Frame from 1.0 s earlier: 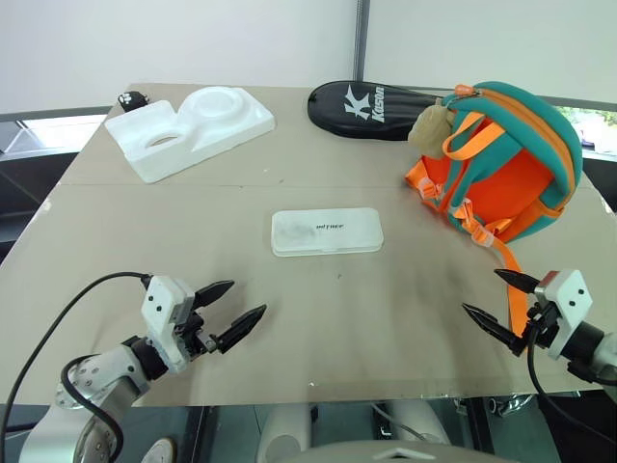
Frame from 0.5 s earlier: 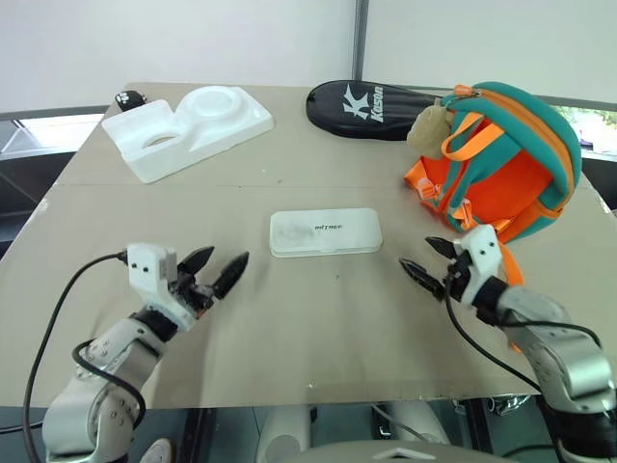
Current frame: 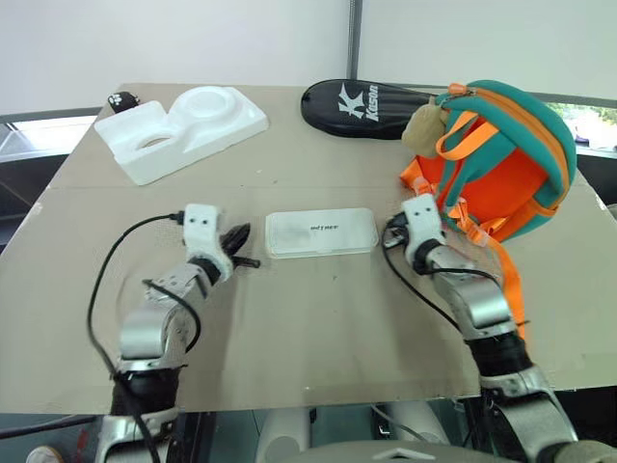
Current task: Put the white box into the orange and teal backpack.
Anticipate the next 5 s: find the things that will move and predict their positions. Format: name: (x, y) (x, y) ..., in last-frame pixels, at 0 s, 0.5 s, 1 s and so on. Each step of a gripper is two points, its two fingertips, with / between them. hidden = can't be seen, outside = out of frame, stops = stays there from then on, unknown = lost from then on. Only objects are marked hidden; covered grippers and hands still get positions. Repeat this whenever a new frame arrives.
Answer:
white flat plastic box: (322, 232) (319, 237) (319, 237) (320, 237) (327, 234) (317, 236) (304, 230) (304, 218) (305, 207) (273, 201) (236, 193)
orange and teal backpack: (500, 162) (500, 162) (500, 162) (500, 162) (500, 162) (492, 160) (499, 162) (500, 159) (501, 156) (461, 163) (415, 177)
beige plush zipper charm: (428, 130) (428, 130) (428, 130) (428, 130) (428, 130) (419, 128) (427, 129) (429, 124) (430, 119) (396, 144) (355, 183)
left gripper: (250, 224)/(241, 228) (273, 270)/(264, 270) (245, 266)/(225, 263) (262, 227)/(251, 225) (286, 223)/(276, 222) (281, 231)/(271, 230) (292, 228)/(282, 231) (294, 217)/(285, 221) (296, 206)/(288, 211) (266, 205)/(258, 211) (230, 203)/(223, 209)
right gripper: (384, 241)/(389, 222) (380, 261)/(388, 258) (396, 245)/(402, 241) (388, 228)/(393, 223) (378, 228)/(383, 223) (370, 225)/(375, 220) (362, 228)/(367, 223) (406, 190)/(413, 181) (451, 151)/(459, 140) (422, 170)/(428, 162) (386, 197)/(393, 191)

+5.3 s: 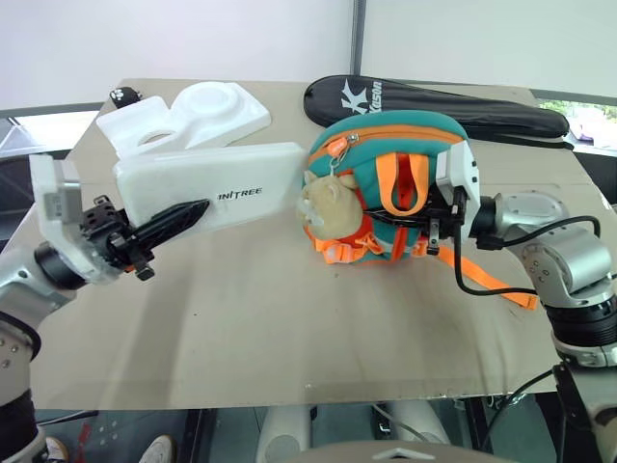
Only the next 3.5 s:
white flat plastic box: (214, 188) (293, 184) hidden hidden hidden hidden hidden hidden
orange and teal backpack: (388, 186) (392, 187) (385, 191) (386, 189) (384, 186) (389, 181) (396, 175) (401, 171)
beige plush zipper charm: (330, 205) (335, 216) (337, 228) (338, 214) (351, 206) (329, 203) (299, 202) (277, 203)
left gripper: (209, 202)/(202, 207) (293, 194)/(286, 196) (348, 192)/(340, 185) (313, 210)/(303, 206) (349, 205)/(336, 207) (336, 203)/(323, 204) (306, 203)/(293, 201) (289, 205)/(267, 201)
right gripper: (364, 213)/(371, 209) (367, 211)/(373, 207) (368, 212)/(374, 208) (374, 204)/(382, 200) (385, 199)/(392, 195) (407, 195)/(414, 189) (431, 191)/(438, 182) (434, 198)/(468, 172)

